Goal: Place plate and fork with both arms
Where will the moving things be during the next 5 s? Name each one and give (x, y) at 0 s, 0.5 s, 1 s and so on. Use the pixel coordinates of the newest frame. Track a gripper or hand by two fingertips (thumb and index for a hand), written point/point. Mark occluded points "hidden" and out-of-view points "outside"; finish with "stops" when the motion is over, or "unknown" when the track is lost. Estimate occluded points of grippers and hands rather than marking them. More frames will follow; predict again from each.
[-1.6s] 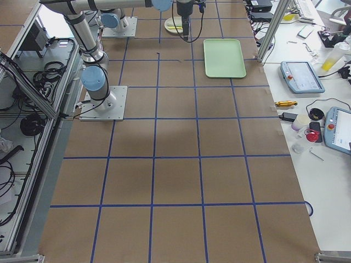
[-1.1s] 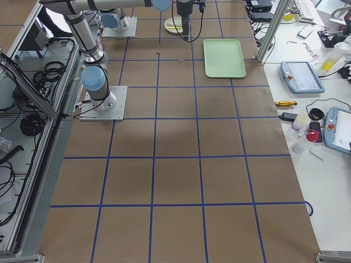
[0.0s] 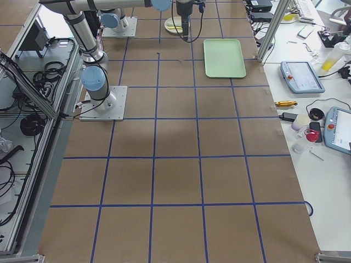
round white plate: (177, 25) (177, 25) (177, 25) (177, 25) (177, 25) (177, 25) (178, 25) (178, 24) (180, 23) (185, 19) (194, 20)
yellow fork: (177, 27) (177, 27) (177, 27) (177, 27) (177, 27) (177, 27) (177, 27) (177, 27) (179, 25) (185, 22) (194, 23)
pale green spoon: (175, 25) (175, 25) (175, 25) (175, 25) (175, 25) (176, 25) (176, 24) (176, 24) (178, 22) (183, 19) (192, 20)
human hand: outside outside outside outside outside (32, 36)/(29, 39) (42, 40)/(39, 44) (52, 45)/(50, 48) (55, 50)/(53, 54) (47, 59)/(44, 62) (45, 75)/(42, 77)
robot's left gripper: outside outside outside outside/(186, 0) outside/(183, 6) (179, 7)/(179, 12) (176, 13)/(176, 17) (176, 16)/(176, 17) (178, 13)/(178, 14) (182, 8)/(182, 9) (191, 12)/(191, 12)

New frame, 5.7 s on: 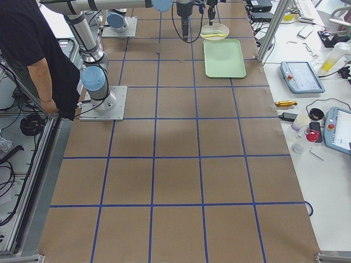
round white plate: (215, 32) (221, 42) (226, 52) (226, 56) stops
yellow fork: (214, 36) (220, 46) (226, 56) (226, 60) stops
pale green spoon: (213, 32) (219, 43) (224, 53) (224, 56) stops
human hand: (58, 111)/(55, 115) (60, 102)/(59, 106) (63, 94)/(61, 98) (63, 95)/(62, 100) (62, 99)/(61, 103) (58, 106)/(57, 111) (56, 111)/(54, 116) (55, 116)/(54, 121) (61, 131)/(59, 136) (65, 142)/(63, 147) outside
robot's left gripper: (210, 24)/(211, 24) (220, 36)/(220, 36) (222, 44)/(222, 44) (221, 47)/(221, 47) (222, 46)/(222, 47) (220, 31)/(223, 34) (206, 5)/(208, 11) outside outside stops
robot's right gripper: (185, 31)/(185, 41) (185, 31)/(185, 41) (185, 31)/(185, 41) (185, 31)/(185, 41) (185, 31)/(185, 41) (185, 31)/(185, 41) (185, 31)/(185, 41) (185, 31)/(185, 41) (185, 31)/(185, 41) (188, 32)/(188, 42) (200, 40)/(201, 50)

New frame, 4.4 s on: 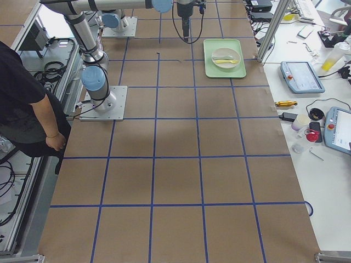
robot's right gripper: (186, 32)/(186, 42) (196, 37)/(196, 48) (215, 43)/(218, 53) (223, 51)/(226, 61) (225, 52)/(226, 61) (225, 54)/(226, 61) (225, 56)/(226, 61) (225, 57)/(226, 62) (225, 59)/(225, 64) stops

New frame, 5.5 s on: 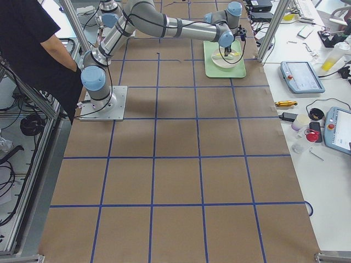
yellow fork: (228, 54) (227, 61) (225, 68) (224, 73) stops
human hand: outside outside outside (54, 50)/(53, 54) (49, 66)/(47, 70) (47, 78)/(45, 82) (49, 82)/(46, 86) (50, 86)/(48, 90) (50, 87)/(48, 91) stops
robot's left gripper: outside/(184, 0) outside outside/(184, 0) outside outside/(184, 0) outside outside outside outside outside outside
robot's right gripper: (225, 54)/(225, 56) (222, 67)/(222, 69) (222, 73)/(222, 75) (223, 72)/(223, 74) (222, 71)/(222, 73) (221, 63)/(222, 73) (213, 53)/(215, 63) (197, 41)/(198, 51) (193, 33)/(193, 43) (191, 33)/(191, 42) (189, 31)/(189, 41)

